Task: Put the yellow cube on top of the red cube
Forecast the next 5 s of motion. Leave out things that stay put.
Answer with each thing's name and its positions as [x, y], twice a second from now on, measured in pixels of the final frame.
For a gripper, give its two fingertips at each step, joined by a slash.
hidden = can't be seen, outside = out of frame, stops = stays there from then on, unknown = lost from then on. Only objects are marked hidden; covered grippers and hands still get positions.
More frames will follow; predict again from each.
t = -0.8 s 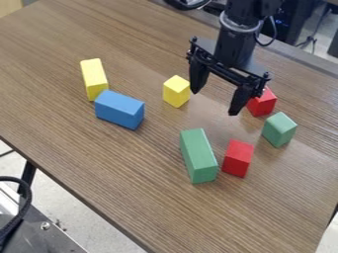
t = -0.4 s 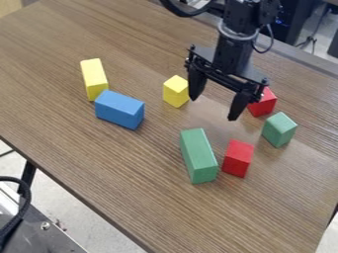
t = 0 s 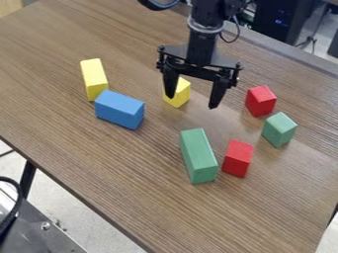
yellow cube: [176, 91] [176, 91] [176, 91] [176, 91] [176, 91] [177, 91] [178, 91] [200, 81] [231, 103] [246, 129] [245, 135]
black robot gripper: [171, 98]/[212, 108] [173, 98]/[208, 98] [175, 98]/[204, 88] [173, 98]/[200, 84] [165, 97]/[189, 82] [167, 93]/[186, 82] [168, 90]/[188, 81] [188, 77]/[216, 75] [217, 93]/[250, 103] [232, 117]/[265, 130] [231, 124]/[262, 138]

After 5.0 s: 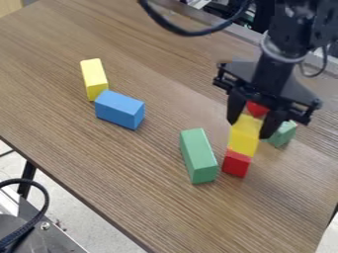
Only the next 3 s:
yellow cube: [245, 135] [235, 142] [240, 135] [244, 135] [245, 138] [243, 139] [241, 139]
black robot gripper: [231, 124]/[262, 138] [224, 130]/[253, 146] [227, 124]/[258, 138] [231, 125]/[261, 138] [231, 128]/[262, 141] [224, 117]/[262, 131] [214, 98]/[265, 113]

